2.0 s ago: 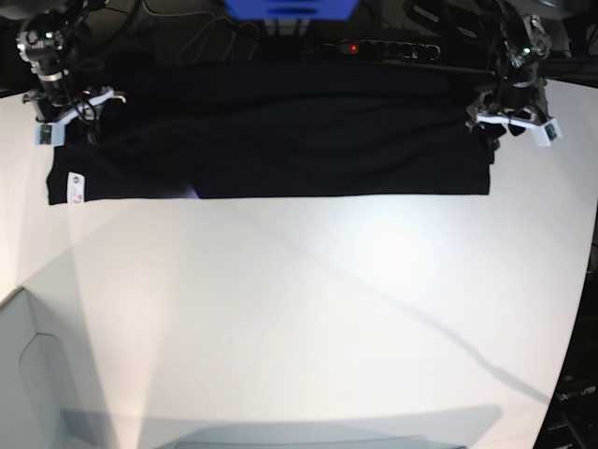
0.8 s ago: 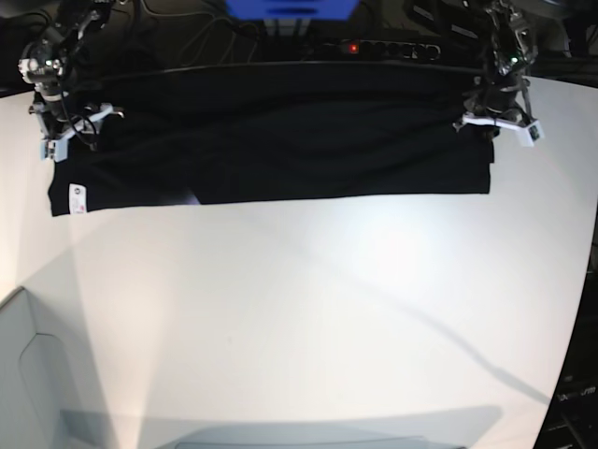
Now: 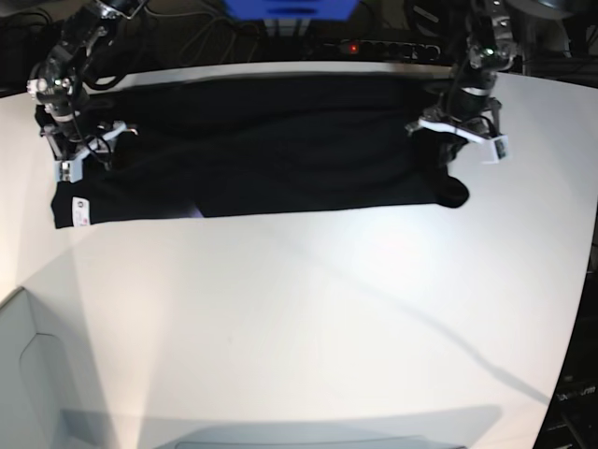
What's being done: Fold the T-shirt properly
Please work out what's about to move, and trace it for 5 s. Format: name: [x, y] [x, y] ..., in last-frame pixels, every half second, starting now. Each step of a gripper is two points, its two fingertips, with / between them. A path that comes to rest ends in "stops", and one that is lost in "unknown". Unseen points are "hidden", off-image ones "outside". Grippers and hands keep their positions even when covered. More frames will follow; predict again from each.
black T-shirt with sun print: [257, 146] [222, 148] [209, 150] [206, 150] [202, 150] [200, 150] stops
robot's left gripper: [441, 160]/[438, 161] [306, 169]/[303, 168] [245, 173]/[242, 171] [213, 163]/[210, 160] [203, 174]/[201, 171] [222, 205]/[195, 186] [247, 173]/[221, 154] [202, 148]/[182, 125] [331, 203]/[301, 189] [365, 189]/[336, 180] [359, 186]/[331, 179]
robot's right gripper: [116, 166]/[95, 166] [117, 166]/[96, 166] [118, 166]/[97, 165] [118, 166]/[97, 165] [117, 166]/[96, 166] [116, 166]/[96, 166] [115, 175]/[94, 175] [80, 187]/[58, 185] [80, 173]/[53, 170] [78, 175]/[52, 171] [84, 170]/[68, 168]

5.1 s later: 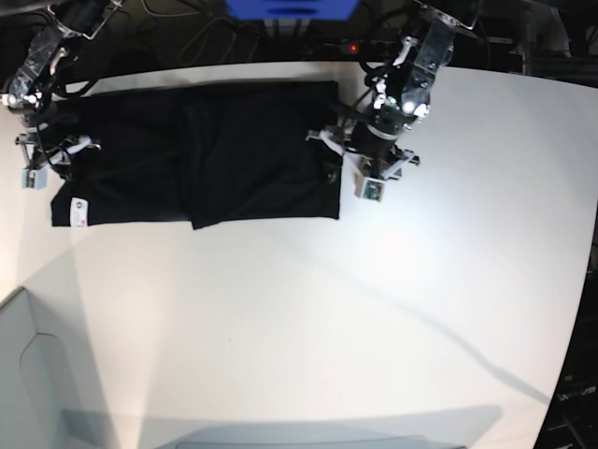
black T-shirt with sun print: [198, 153] [198, 153] [215, 155] [257, 159] [267, 161] [269, 161] [274, 160] [280, 160] [283, 159] stops
robot's left gripper: [359, 186]/[331, 179] [359, 186]/[331, 179] [359, 186]/[331, 179] [359, 186]/[332, 179] [371, 193]/[342, 188] [380, 176]/[352, 173] [383, 178]/[355, 175] [453, 159]/[424, 161] [483, 152]/[455, 157] [496, 156]/[468, 162] [503, 145]/[476, 152]
robot's right gripper: [85, 170]/[79, 169] [77, 188]/[73, 188] [142, 198]/[137, 199] [300, 181]/[296, 185] [312, 184]/[308, 187] [322, 189]/[318, 193] [337, 177]/[333, 181] [334, 179]/[309, 206] [289, 156]/[262, 179] [336, 104]/[319, 136] [247, 173]/[219, 195]

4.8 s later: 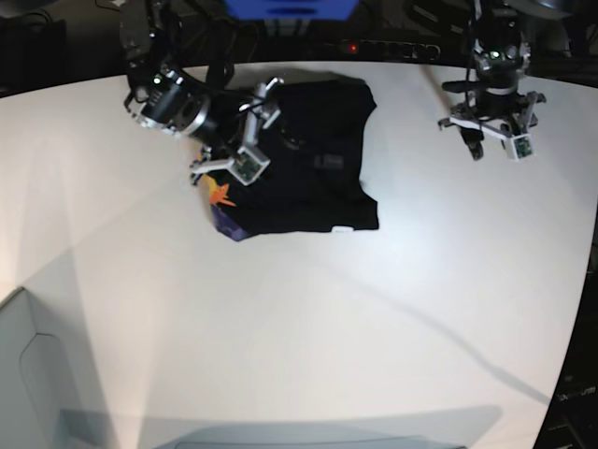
black T-shirt with sun print: [287, 157] [287, 157] [279, 155] [277, 154] [245, 150] [240, 151] [234, 160] [230, 166] [230, 166] [233, 172] [241, 188]
robot's left gripper: [504, 150]/[477, 157] [494, 147]/[468, 154] [490, 147]/[465, 155] [493, 146]/[467, 154] [495, 137]/[470, 145] [480, 138]/[455, 145] [472, 140]/[446, 147] [374, 166]/[334, 168] [320, 169]/[281, 166] [291, 184]/[276, 182] [303, 205]/[297, 203]
robot's right gripper: [295, 145]/[271, 172] [221, 155]/[192, 174] [149, 171]/[119, 184] [228, 134]/[201, 151] [182, 144]/[154, 156] [213, 212]/[183, 228] [222, 237]/[196, 250] [194, 250]/[164, 264] [159, 236]/[129, 247] [161, 224]/[131, 235] [161, 219]/[130, 231]

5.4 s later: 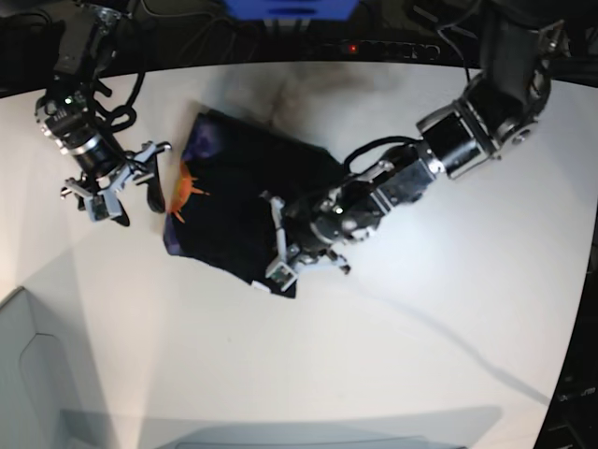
black T-shirt with sun print: [248, 200] [246, 201] [245, 202] [246, 201] [244, 198] [239, 196] [238, 195] [238, 195] [240, 189] [242, 185] [247, 173]
robot's left gripper: [285, 249]/[279, 245] [311, 285]/[284, 269] [354, 194]/[326, 185] [301, 149]/[277, 132] [304, 192]/[279, 177] [372, 250]/[343, 245] [314, 205]/[285, 195] [312, 186]/[284, 178] [284, 157]/[262, 150] [270, 156]/[267, 155] [271, 128]/[269, 127]
robot's right gripper: [162, 209]/[131, 222] [147, 241]/[116, 251] [158, 284]/[133, 288] [187, 266]/[163, 273] [183, 217]/[158, 227] [138, 203]/[110, 212] [211, 183]/[181, 200] [214, 165]/[187, 180] stops

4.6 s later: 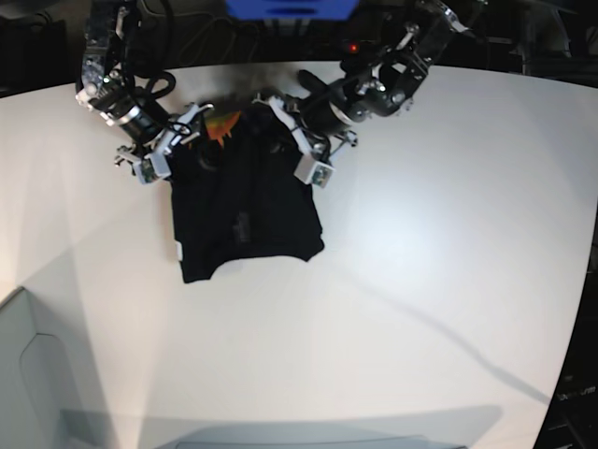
black T-shirt with sun print: [242, 184] [248, 170] [238, 164] [229, 158] [225, 163] [223, 170] [222, 175] [229, 171] [235, 168] stops
robot's left gripper: [268, 150]/[266, 149] [268, 119]/[266, 118] [253, 99]/[251, 97] [245, 102]/[244, 100] [253, 115]/[251, 113] [269, 135]/[267, 133] [282, 134]/[280, 132] [285, 133]/[282, 131] [293, 133]/[285, 127] [299, 150]/[280, 135] [412, 191]/[390, 186]
robot's right gripper: [215, 166]/[188, 180] [216, 165]/[189, 180] [216, 166]/[189, 182] [217, 176]/[188, 193] [226, 175]/[200, 188] [197, 211]/[172, 218] [193, 213]/[169, 220] [199, 206]/[171, 218] [201, 195]/[173, 206] [201, 195]/[173, 207] [244, 158]/[217, 173]

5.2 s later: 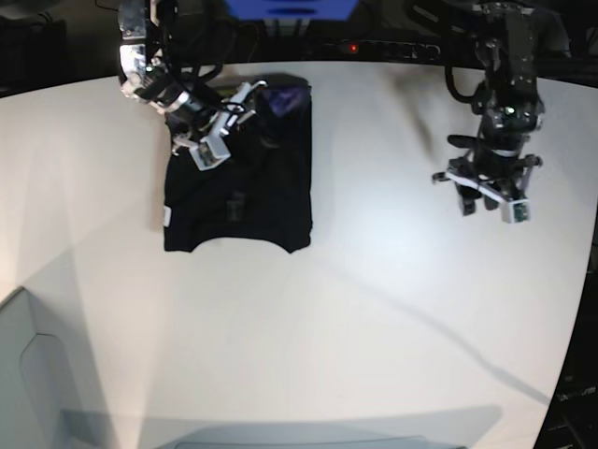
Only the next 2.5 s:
robot's left gripper: [483, 209]/[462, 212] [545, 197]/[527, 206] [536, 187]/[519, 196] [533, 159]/[510, 171] [556, 77]/[556, 77] [477, 0]/[477, 0]
robot's right gripper: [275, 144]/[249, 162] [317, 115]/[295, 135] [282, 132]/[259, 156] [194, 132]/[166, 148] [84, 68]/[78, 70] [142, 1]/[141, 1]

